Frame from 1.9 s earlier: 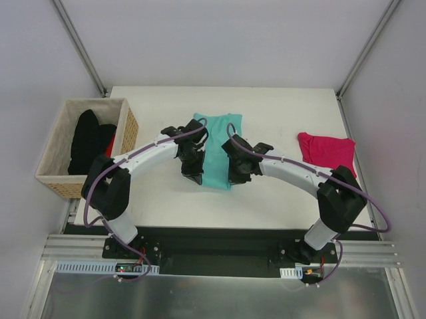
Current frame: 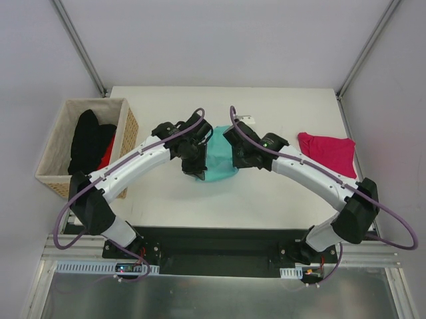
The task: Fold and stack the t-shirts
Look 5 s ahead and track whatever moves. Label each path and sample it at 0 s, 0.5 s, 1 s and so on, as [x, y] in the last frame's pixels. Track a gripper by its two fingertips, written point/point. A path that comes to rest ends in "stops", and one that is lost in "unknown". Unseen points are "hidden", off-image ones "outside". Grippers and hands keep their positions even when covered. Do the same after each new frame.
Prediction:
teal t-shirt: [216, 154] [216, 152] [213, 148] [211, 144] [209, 140] [209, 136] [207, 131] [207, 130] [208, 129] [211, 128] [216, 133]
robot's left gripper: [204, 178]/[204, 178] [201, 167]/[202, 167] [201, 152]/[201, 152] [195, 143]/[195, 143] [195, 139]/[196, 139] [194, 135]/[195, 135] [191, 129]/[192, 129] [192, 128]/[192, 128] [194, 131]/[195, 131] [200, 139]/[200, 139] [202, 146]/[203, 146]
robot's right gripper: [238, 162]/[238, 162] [241, 149]/[241, 149] [241, 139]/[241, 139] [234, 125]/[234, 125] [235, 120]/[235, 120] [231, 117]/[231, 117] [230, 109]/[230, 109] [230, 108]/[230, 108] [236, 108]/[236, 108] [240, 111]/[240, 111] [247, 118]/[247, 118]

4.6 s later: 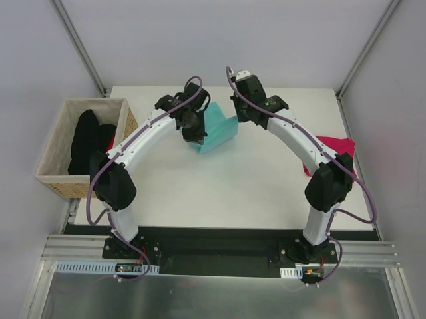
teal t-shirt: [212, 128] [218, 135] [222, 142] [223, 150] [217, 160] [213, 165] stops
robot's left gripper: [201, 142]/[201, 142] [203, 148]/[203, 147] [205, 157]/[206, 156] [205, 166]/[206, 166] [197, 172]/[198, 172] [201, 165]/[202, 165] [201, 164]/[202, 164] [202, 161]/[202, 161] [199, 158]/[200, 158] stops
robot's right gripper: [243, 114]/[243, 114] [248, 120]/[248, 120] [251, 127]/[251, 127] [253, 133]/[253, 133] [256, 132]/[256, 132] [252, 130]/[253, 129] [254, 146]/[262, 144] [260, 159]/[269, 157] [246, 175]/[256, 172] [226, 183]/[237, 177] [223, 187]/[236, 180]

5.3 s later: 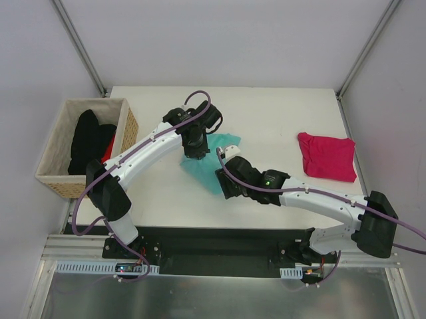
teal t-shirt: [212, 163] [212, 163] [212, 163] [212, 163] [213, 162] [213, 159] [214, 157] [214, 155] [212, 153] [212, 148] [211, 143]
robot's left gripper: [198, 157]/[199, 157] [197, 158]/[198, 158] [197, 160]/[197, 159] [197, 159]/[197, 159] [196, 158]/[197, 158] [198, 155]/[199, 155] [201, 155]/[202, 155] [204, 156]/[205, 156] [198, 146]/[198, 146] [196, 136]/[197, 136] [192, 126]/[193, 126]
robot's right gripper: [222, 188]/[234, 181] [227, 185]/[238, 180] [227, 187]/[235, 183] [230, 187]/[231, 186] [231, 183]/[231, 183] [233, 173]/[233, 173] [238, 166]/[238, 166] [238, 161]/[238, 161] [235, 149]/[235, 149] [236, 135]/[236, 135] [236, 124]/[236, 124]

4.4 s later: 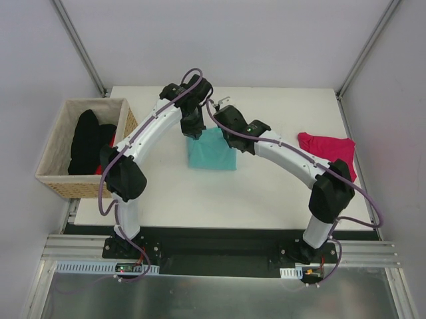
teal t-shirt: [212, 149] [211, 144] [211, 139] [211, 138] [212, 137] stops
robot's left gripper: [196, 138]/[197, 137] [193, 129]/[194, 128] [190, 123]/[191, 123] [189, 126]/[190, 126] [184, 127]/[189, 126] [183, 128]/[190, 127] [187, 124]/[192, 123] [191, 124]/[196, 123] [197, 125]/[201, 124] [191, 127]/[196, 125] [192, 129]/[200, 126]
robot's right gripper: [236, 137]/[237, 137] [235, 127]/[235, 127] [234, 119]/[234, 119] [231, 118]/[231, 118] [226, 114]/[233, 112] [231, 112]/[239, 109] [238, 107]/[238, 107] [235, 119]/[237, 119] [234, 121]/[234, 121] [231, 120]/[231, 120] [232, 124]/[232, 124]

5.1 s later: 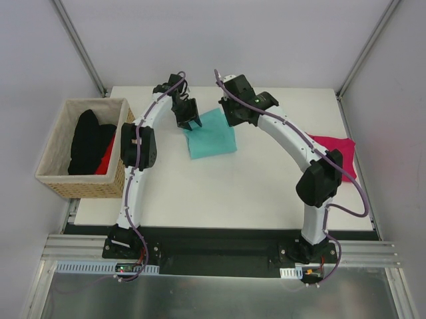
robot's left gripper: [193, 128]/[201, 125] [190, 118]/[199, 114] [180, 113]/[190, 110] [177, 122]/[188, 119] [177, 123]/[187, 120] [174, 124]/[185, 122] [175, 129]/[186, 127] [183, 135]/[188, 134] [188, 129]/[193, 128] [193, 129]/[194, 129] [188, 128]/[197, 126]
robot's right gripper: [231, 121]/[231, 121] [230, 118]/[230, 118] [237, 117]/[237, 117] [226, 125]/[226, 125] [220, 130]/[220, 130] [224, 132]/[224, 132] [226, 127]/[234, 127] [233, 127]/[241, 126] [231, 124]/[238, 123] [223, 129]/[230, 128] [225, 129]/[232, 128]

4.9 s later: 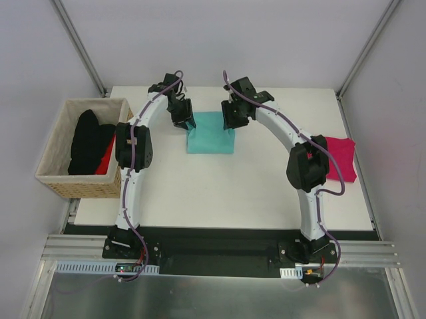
teal t-shirt: [210, 133] [210, 134] [210, 134] [210, 134] [210, 134] [210, 134] [213, 135] [218, 138] [219, 139] [220, 140] [223, 143]
robot's left gripper: [189, 128]/[196, 126] [186, 132]/[198, 128] [186, 119]/[199, 116] [179, 127]/[192, 124] [176, 127]/[190, 124] [177, 126]/[190, 123] [178, 127]/[191, 124] [178, 138]/[191, 135] [186, 136]/[199, 133] [193, 135]/[205, 131] [198, 148]/[209, 145]
robot's right gripper: [225, 129]/[232, 128] [224, 124]/[232, 122] [223, 120]/[230, 118] [223, 128]/[224, 128] [221, 131]/[222, 131] [222, 134]/[223, 134] [227, 138]/[229, 138] [233, 145]/[234, 145] [236, 138]/[241, 139] [240, 132]/[245, 132] [241, 125]/[247, 125]

